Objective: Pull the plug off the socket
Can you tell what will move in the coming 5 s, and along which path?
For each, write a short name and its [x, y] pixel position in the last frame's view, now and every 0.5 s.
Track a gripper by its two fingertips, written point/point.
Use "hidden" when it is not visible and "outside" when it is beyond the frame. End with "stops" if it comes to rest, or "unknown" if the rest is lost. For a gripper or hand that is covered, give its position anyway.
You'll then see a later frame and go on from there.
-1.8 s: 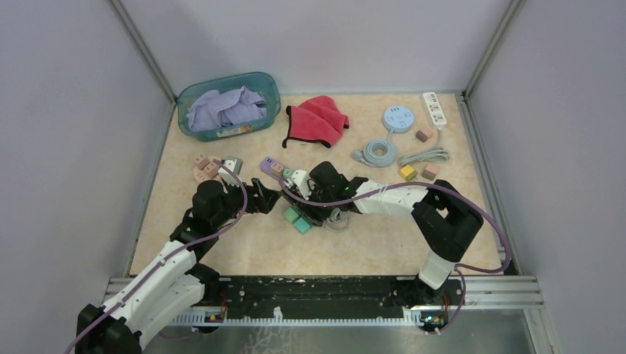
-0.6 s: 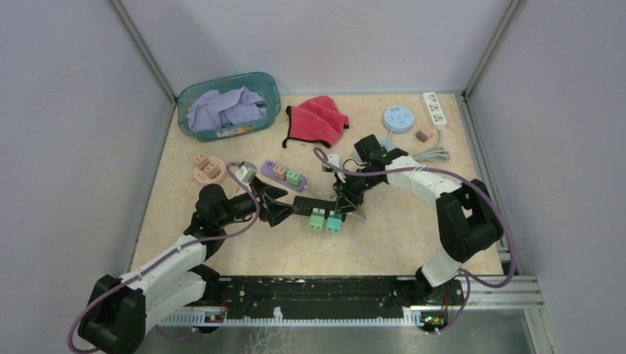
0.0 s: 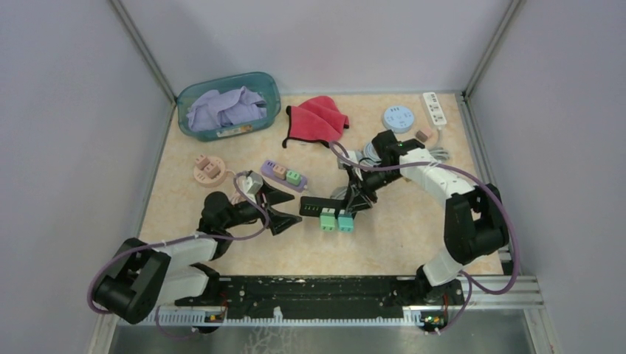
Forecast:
black power strip: [325, 207] [327, 211] [325, 211] [316, 207] [311, 195] [308, 200] [306, 205] [307, 208] [306, 206] [303, 209] [301, 213]
green plug: [328, 222] [330, 226] [327, 226] [317, 218] [310, 203] [307, 210] [304, 215] [308, 213] [310, 209] [309, 212] [307, 216]
teal plug: [345, 223] [348, 227] [346, 225] [337, 217] [332, 203] [329, 209] [326, 215] [327, 212] [327, 208] [325, 211] [323, 215]
purple power strip: [284, 175] [284, 175] [284, 175] [284, 175] [283, 174] [280, 172] [277, 170] [270, 165] stops
grey bundled cord of black strip: [346, 194] [345, 193] [351, 193] [364, 197] [354, 206] [351, 218] [348, 229] [354, 226] stops
grey bundled cord of purple strip: [354, 188] [354, 188] [359, 189] [367, 193] [363, 194] [355, 183] [348, 171] [349, 156] stops
robot's left gripper: [295, 198]/[302, 218] [314, 210]/[315, 225] [314, 210]/[315, 217] [297, 205]/[298, 210] [292, 192]/[292, 194] [290, 194]/[289, 196] [288, 203]/[287, 206] [291, 206]/[291, 207] [292, 205]/[294, 205] [285, 211]/[289, 211] [286, 214]/[289, 214]
robot's right gripper: [345, 212]/[343, 205] [346, 216]/[344, 209] [346, 215]/[343, 205] [362, 185]/[365, 171] [367, 207]/[367, 185] [367, 210]/[367, 196] [365, 182]/[365, 181] [358, 156]/[367, 145] [355, 197]/[361, 178] [343, 200]/[350, 186] [347, 209]/[352, 198]

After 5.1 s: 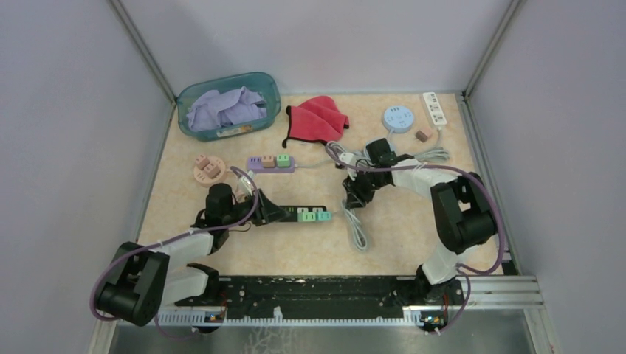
black power strip: [301, 213] [312, 220] [327, 216] [328, 216] [331, 216] [334, 224] [337, 229] [340, 228] stops
green plug: [308, 216] [317, 222] [333, 216] [335, 216] [335, 215] [335, 221] [337, 226] [339, 226] stops
teal plug: [324, 216] [333, 222] [350, 215] [350, 215] hidden hidden hidden hidden hidden hidden hidden
grey bundled cord of black strip: [356, 226] [383, 203] [399, 198] stops
robot's left gripper: [287, 214]/[290, 214] [297, 221]/[300, 220] [313, 218]/[316, 215] [314, 217]/[317, 215] [316, 217]/[320, 215] [308, 218]/[318, 215] [295, 208]/[308, 223] [310, 220]/[320, 245] [324, 220]/[331, 241] [330, 226]/[334, 239] [330, 228]/[334, 241]
robot's right gripper: [347, 207]/[349, 201] [373, 180]/[374, 179] [383, 170]/[393, 159] [357, 221]/[353, 196] [338, 229]/[332, 213] [336, 226]/[334, 219] [340, 229]/[337, 222] stops

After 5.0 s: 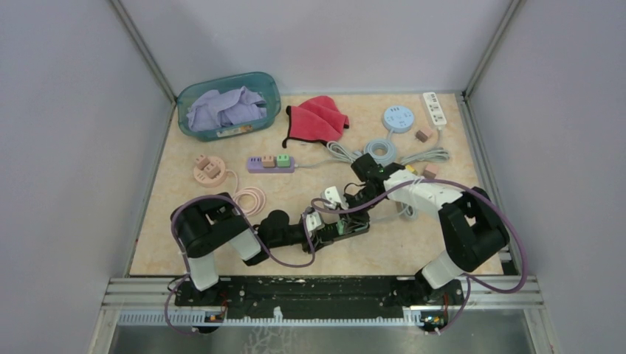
green plug: [342, 226] [344, 226] [355, 207] [365, 188] [382, 169] hidden [423, 172] [423, 175] [423, 178] hidden hidden
robot's right gripper: [342, 231]/[340, 225] [344, 230]/[341, 224] [344, 227]/[342, 221] [342, 220]/[339, 213] [378, 172]/[381, 167] [414, 156]/[420, 155] [412, 164]/[435, 163] [400, 157]/[421, 148] [384, 167]/[395, 149] [378, 193]/[382, 168] [365, 219]/[363, 192]

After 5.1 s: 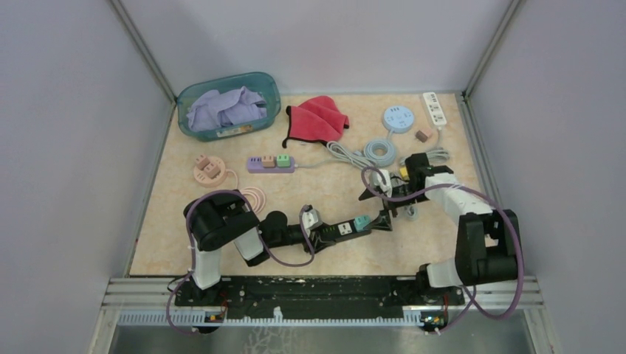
teal plug: [362, 223] [361, 223] [359, 223] [353, 219] [352, 218] [352, 216] [351, 215] [351, 214] [351, 212] [354, 201] [358, 193]
robot's left gripper: [332, 229]/[336, 242] [332, 229]/[336, 242] [331, 212]/[340, 236] [334, 212]/[342, 235] [335, 216]/[341, 233] stops
robot's right gripper: [363, 227]/[358, 200] [359, 231]/[355, 221] [357, 228]/[355, 222] [352, 225]/[350, 218] [347, 223]/[345, 216] [348, 221]/[347, 215] [349, 221]/[348, 214] [349, 224]/[347, 218] [351, 221]/[350, 214] [344, 216]/[343, 209] [359, 195]/[359, 188]

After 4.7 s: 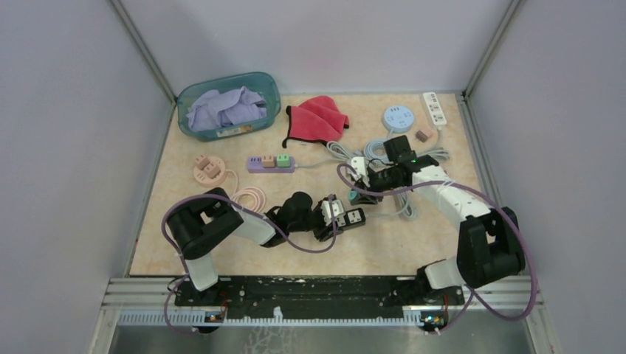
black power strip: [341, 222] [341, 222] [341, 222] [341, 222] [341, 222] [341, 222] [339, 223] [332, 227] [325, 231] stops
teal plug: [355, 197] [361, 189] [366, 182] [373, 175] hidden hidden hidden hidden [425, 162] stops
robot's left gripper: [339, 218]/[343, 231] [339, 218]/[343, 231] [339, 218]/[343, 232] [339, 218]/[343, 232] [339, 218]/[343, 232] [339, 218]/[343, 232] [338, 218]/[343, 232] [334, 213]/[341, 234] [319, 196]/[331, 221] [267, 148]/[288, 161] [258, 166]/[280, 180]
robot's right gripper: [351, 202]/[350, 195] [360, 190]/[360, 184] [362, 186]/[364, 179] [375, 174]/[379, 169] [405, 159]/[412, 158] [413, 159]/[431, 158] [382, 166]/[395, 155] [369, 214]/[368, 186] [359, 224]/[354, 197] [343, 228]/[337, 199] [338, 240]/[329, 213]

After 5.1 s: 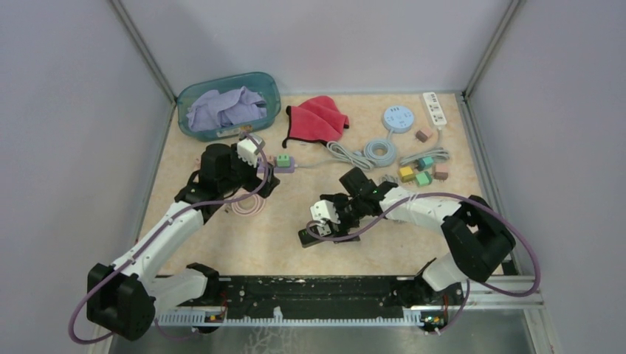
black power strip: [325, 231] [324, 231] [323, 221] [335, 178] [360, 113] [362, 113] [363, 113] [364, 115] [364, 117] [354, 115] [345, 113]
grey bundled cord of black strip: [396, 199] [396, 199] [397, 199] [398, 197] [391, 187] [387, 168] [384, 148] [382, 135] [382, 129] [380, 126] [379, 123]
robot's right gripper: [337, 241]/[328, 214] [339, 239]/[331, 214] [334, 229]/[331, 216] [346, 189]/[349, 177] [370, 117]/[380, 108] [379, 66]/[392, 59] [368, 115]/[378, 110] [367, 127]/[377, 123] [368, 134]/[383, 128] [369, 135]/[389, 120] [363, 180]/[374, 154]

